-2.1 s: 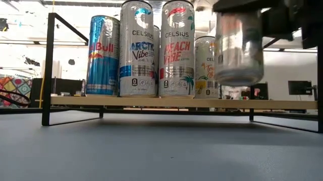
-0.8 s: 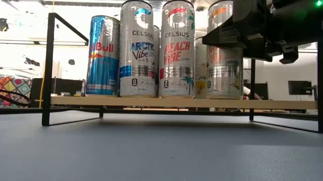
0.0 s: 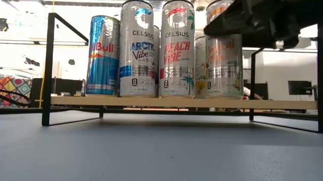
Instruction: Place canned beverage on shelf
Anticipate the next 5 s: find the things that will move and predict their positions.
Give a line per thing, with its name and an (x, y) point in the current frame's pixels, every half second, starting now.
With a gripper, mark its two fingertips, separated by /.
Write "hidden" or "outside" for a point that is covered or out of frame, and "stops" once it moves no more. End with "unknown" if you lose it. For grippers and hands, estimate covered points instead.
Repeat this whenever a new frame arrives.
Celsius Tropical Vibe can: (224, 49) (225, 49) (226, 49) (227, 50) (228, 50) (232, 47) (233, 29) (228, 33) (223, 47) (220, 53) (218, 57)
robot's right gripper: (206, 34)/(226, 46) (216, 17)/(230, 31) (213, 15)/(225, 31) (217, 9)/(226, 27) (214, 22)/(220, 34) (220, 17)/(221, 27) outside/(218, 9) outside/(224, 16) (215, 16)/(212, 29) (213, 28)/(211, 39) (210, 32)/(208, 42)

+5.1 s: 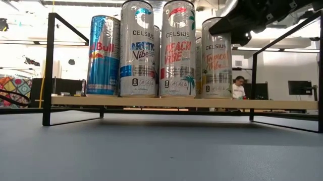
robot's right gripper: (210, 32)/(208, 42) (208, 29)/(207, 41) (209, 32)/(209, 44) (213, 28)/(211, 41) (229, 25)/(227, 36) outside/(274, 5) outside outside outside outside outside

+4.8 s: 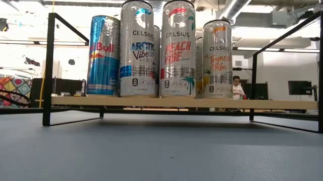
Celsius Tropical Vibe can: hidden hidden hidden hidden hidden hidden (242, 5) (239, 4) (250, 18) (261, 33) (253, 38)
robot's right gripper: outside outside outside outside outside outside outside outside outside outside/(274, 8) (251, 5)/(261, 17)

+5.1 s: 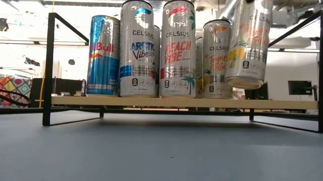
Celsius Tropical Vibe can: (251, 39) (259, 39) (257, 40) (257, 42) (253, 46) (252, 49) (254, 48) (256, 48) (255, 49) (253, 50) (252, 50)
robot's right gripper: (252, 5)/(261, 16) (262, 3)/(269, 18) (265, 1)/(271, 16) (261, 5)/(265, 20) (265, 14)/(264, 29) (257, 16)/(259, 29) (264, 11)/(263, 28) (266, 7)/(263, 29) (258, 13)/(263, 30) (257, 14)/(265, 29) outside/(258, 13)

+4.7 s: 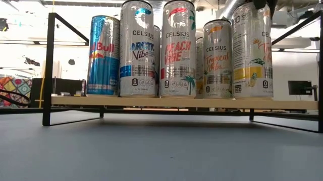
Celsius Tropical Vibe can: (252, 50) (251, 50) (250, 49) (250, 49) (248, 49) (237, 49) (229, 49) (226, 49) stops
robot's right gripper: (260, 12)/(266, 28) outside outside/(293, 2) (274, 17)/(274, 17) (265, 25)/(265, 25) (255, 20)/(255, 20) (244, 18)/(244, 18) (245, 25)/(245, 25) (230, 35)/(230, 35) (247, 23)/(247, 23) outside

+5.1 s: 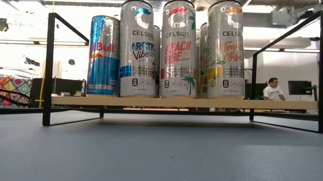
robot's left gripper: outside outside outside outside outside outside outside (34, 17)/outside (40, 32)/outside stops
robot's right gripper: outside outside outside outside outside (285, 4)/(285, 4) (287, 20)/(287, 20) (289, 29)/(289, 29) (287, 28)/(287, 28) (287, 25)/(287, 25) (287, 25)/(287, 25)

